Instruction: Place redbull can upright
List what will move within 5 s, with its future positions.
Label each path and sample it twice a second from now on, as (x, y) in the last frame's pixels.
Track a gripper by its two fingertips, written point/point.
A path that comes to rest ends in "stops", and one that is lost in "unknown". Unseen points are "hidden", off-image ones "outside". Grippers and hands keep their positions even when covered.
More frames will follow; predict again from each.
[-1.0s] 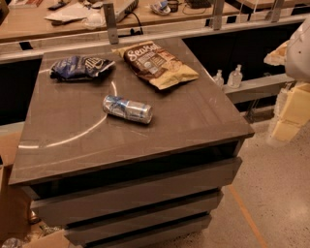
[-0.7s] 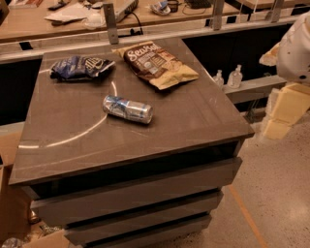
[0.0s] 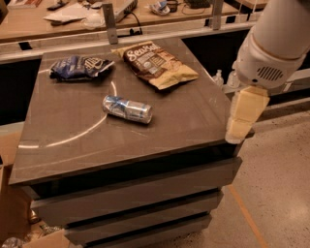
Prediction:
robot gripper with yellow fingers: (233, 141)/(234, 66) (197, 145)/(204, 73) (169, 140)/(178, 74) (159, 136)/(169, 72) (149, 133)/(159, 71) (138, 130)/(148, 71) (125, 129)/(135, 73) (116, 129)/(126, 76) (108, 130)/(118, 79) (108, 127)/(116, 87) (111, 118)/(116, 98)

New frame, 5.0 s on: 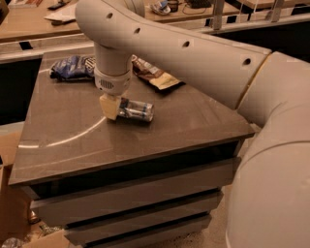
silver and blue Red Bull can: (129, 108) (130, 103) (126, 96) (122, 89) (124, 83) (132, 86) (136, 89) (136, 92) (137, 95) (144, 98) (147, 98)
robot gripper with yellow fingers: (111, 118)/(116, 98) (111, 112)/(116, 92) (104, 105)/(111, 84) (100, 94)/(109, 72) (104, 88)/(114, 64) (116, 88)/(125, 66) (120, 90)/(130, 69) (121, 91)/(133, 72) (123, 93)/(135, 74) (126, 100)/(136, 73) (135, 107)/(147, 71)

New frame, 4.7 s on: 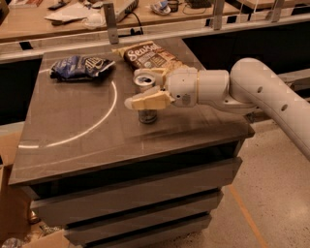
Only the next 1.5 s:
robot gripper with yellow fingers: (127, 103)/(137, 73) (139, 109)/(153, 70) (151, 114)/(169, 68) (159, 118)/(179, 66)

